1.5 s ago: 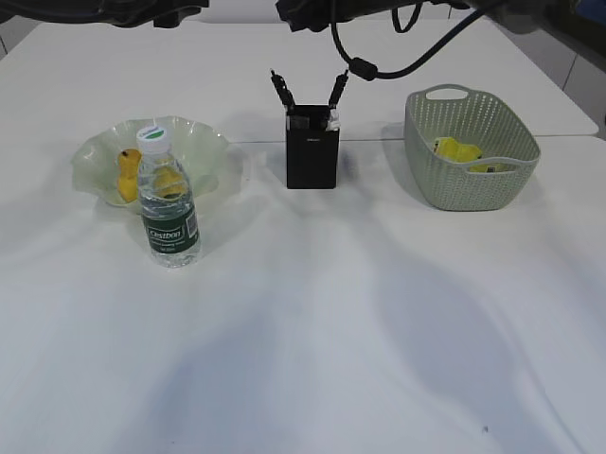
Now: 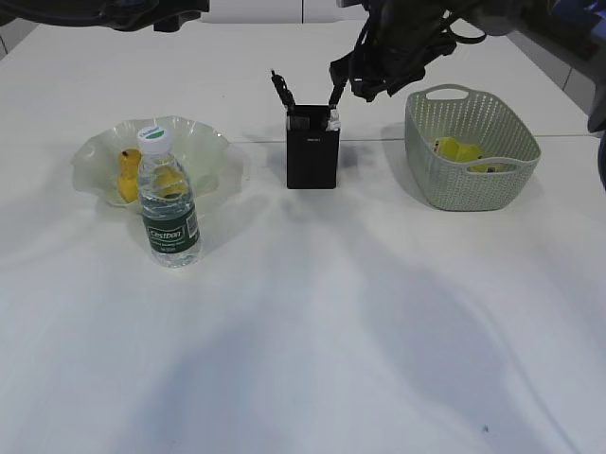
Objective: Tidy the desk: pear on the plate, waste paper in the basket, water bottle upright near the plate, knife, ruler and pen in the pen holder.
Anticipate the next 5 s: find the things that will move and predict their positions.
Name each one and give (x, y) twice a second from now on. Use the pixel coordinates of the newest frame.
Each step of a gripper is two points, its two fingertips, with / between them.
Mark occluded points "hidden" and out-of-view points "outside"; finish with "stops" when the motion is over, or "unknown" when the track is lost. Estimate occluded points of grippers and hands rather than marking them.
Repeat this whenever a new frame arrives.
robot's left gripper: (171, 3)/(195, 4) (169, 6)/(194, 8) outside outside outside outside outside outside stops
robot's right gripper: (371, 94)/(390, 89) (402, 79)/(418, 76) (404, 74)/(412, 72) (411, 31)/(419, 30) outside outside outside outside outside outside outside

